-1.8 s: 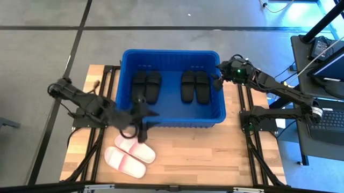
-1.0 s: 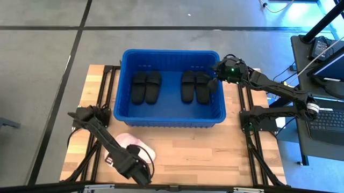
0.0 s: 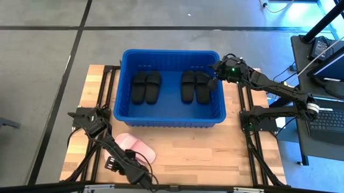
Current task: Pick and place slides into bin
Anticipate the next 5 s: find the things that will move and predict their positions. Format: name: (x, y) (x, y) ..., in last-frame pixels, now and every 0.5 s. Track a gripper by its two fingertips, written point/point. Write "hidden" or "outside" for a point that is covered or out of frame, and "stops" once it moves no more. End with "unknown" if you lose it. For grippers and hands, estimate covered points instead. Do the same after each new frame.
pink slide sandal: (125, 162) (125, 162) (125, 162) (129, 168) (142, 166) (152, 137) (147, 104) (142, 87) (139, 95) (138, 101) (138, 102)
robot's left gripper: (114, 167)/(120, 168) (113, 159)/(118, 161) (116, 157)/(120, 159) (119, 162)/(119, 162) (131, 167)/(131, 168) (152, 122)/(152, 122) (153, 82)/(153, 82) (136, 73)/(136, 73) (136, 86)/(136, 86) (135, 94)/(135, 94) (134, 94)/(135, 95)

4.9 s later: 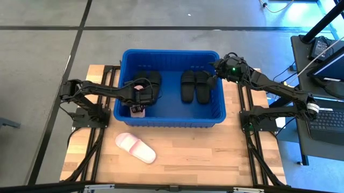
robot's left gripper: (135, 94)/(135, 95) (134, 94)/(135, 96) (132, 96)/(134, 101) (131, 93)/(133, 101) (140, 87)/(144, 94) (146, 109)/(150, 116) (132, 150)/(140, 155) (136, 153)/(143, 156) (128, 149)/(136, 153) (120, 144)/(127, 147) (121, 145)/(126, 148)

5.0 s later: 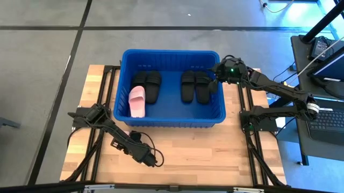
pink slide sandal: (134, 147) (132, 152) (139, 171) (144, 144) (149, 117) (153, 90) (154, 98) (154, 100) stops
robot's left gripper: (121, 145)/(126, 148) (123, 148)/(123, 148) (131, 166)/(131, 166) (152, 119)/(152, 119) (149, 70)/(149, 70) (147, 80)/(147, 80) (146, 92)/(146, 92) (146, 96)/(146, 97) (146, 98)/(147, 99) (145, 100)/(147, 102) (145, 102)/(148, 105)

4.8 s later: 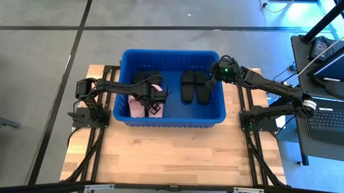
robot's left gripper: (145, 101)/(148, 104) (143, 98)/(147, 101) (141, 97)/(143, 101) (135, 99)/(136, 104) (137, 110)/(138, 115) (132, 107)/(133, 111) (138, 101)/(139, 106) (150, 96)/(151, 101) (154, 96)/(155, 101) (156, 99)/(155, 104) (153, 97)/(153, 101)

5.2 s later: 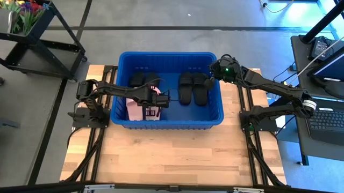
robot's left gripper: (153, 97)/(153, 99) (151, 97)/(151, 97) (147, 98)/(147, 99) (147, 96)/(147, 99) (144, 96)/(144, 102) (149, 94)/(149, 100) (169, 92)/(169, 98) (159, 102)/(158, 107) (155, 108)/(155, 114) (150, 108)/(150, 114) (152, 107)/(152, 113)
robot's right gripper: (203, 74)/(207, 67) (203, 74)/(207, 67) (203, 72)/(208, 65) (204, 71)/(209, 64) (204, 71)/(209, 64) (204, 71)/(209, 64) (204, 68)/(209, 62) (206, 67)/(211, 61) stops

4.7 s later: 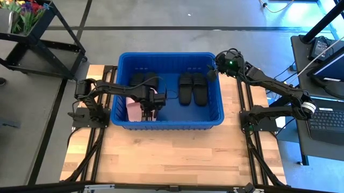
robot's left gripper: (149, 109)/(149, 115) (153, 104)/(153, 110) (152, 72)/(154, 78) (140, 63)/(143, 68) (123, 65)/(127, 69) (118, 71)/(122, 74) (112, 71)/(116, 74) (104, 68)/(110, 70) (102, 70)/(108, 70) (96, 70)/(103, 70) (96, 70)/(103, 70)
robot's right gripper: (207, 65)/(213, 60) (207, 65)/(213, 59) (209, 64)/(215, 58) (221, 62)/(227, 57) (236, 62)/(243, 58) (236, 68)/(242, 65) (240, 72)/(246, 69) (235, 73)/(241, 71) (231, 76)/(237, 74) stops

